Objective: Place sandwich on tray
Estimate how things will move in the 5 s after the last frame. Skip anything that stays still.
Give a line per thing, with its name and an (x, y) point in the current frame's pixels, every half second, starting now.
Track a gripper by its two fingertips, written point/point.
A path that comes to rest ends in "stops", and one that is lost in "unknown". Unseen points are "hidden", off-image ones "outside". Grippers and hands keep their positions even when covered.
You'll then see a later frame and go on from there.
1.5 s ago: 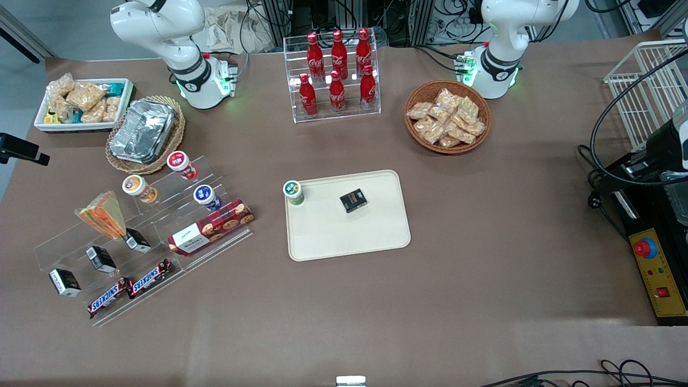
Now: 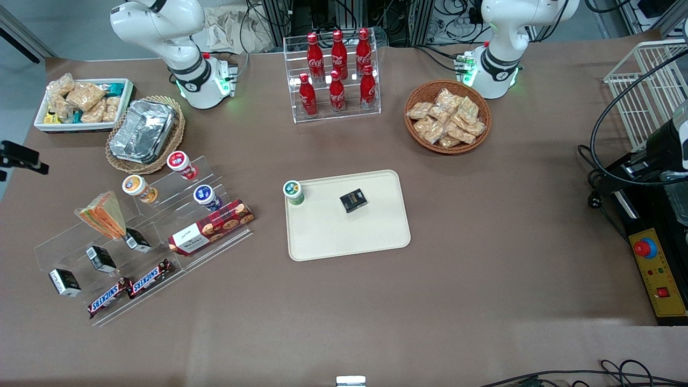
wrapped triangular sandwich: (103, 215) (103, 215) (103, 215) (103, 215) (103, 215) (108, 217) (105, 211) (158, 200) (233, 197) (312, 196) (328, 218)
gripper: (10, 178)/(48, 172) (48, 205)/(82, 198) (70, 211)/(102, 204) (78, 213)/(109, 206) (87, 216)/(115, 210) (101, 216)/(114, 212) (91, 213)/(99, 208) (152, 203)/(159, 197) (227, 193)/(232, 185) (309, 198)/(311, 191) (340, 223)/(341, 217)

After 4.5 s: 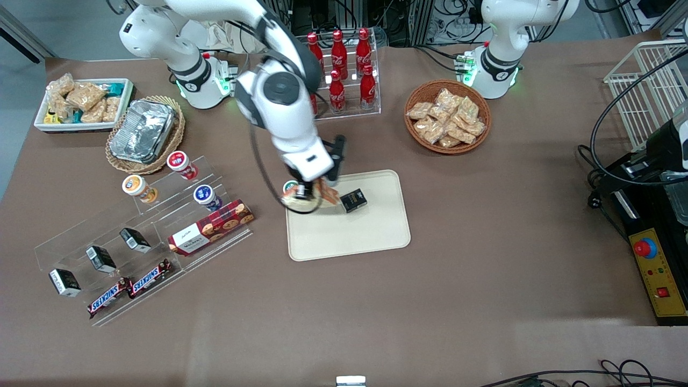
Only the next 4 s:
wrapped triangular sandwich: (312, 196) (328, 218) (341, 234) stops
gripper: (309, 198)/(311, 191) (340, 223)/(341, 217) (342, 239)/(343, 233) (345, 238)/(346, 232) (347, 241)/(348, 226) (346, 240)/(348, 215) (255, 246)/(271, 216) (138, 257)/(171, 232) (59, 220)/(100, 206)

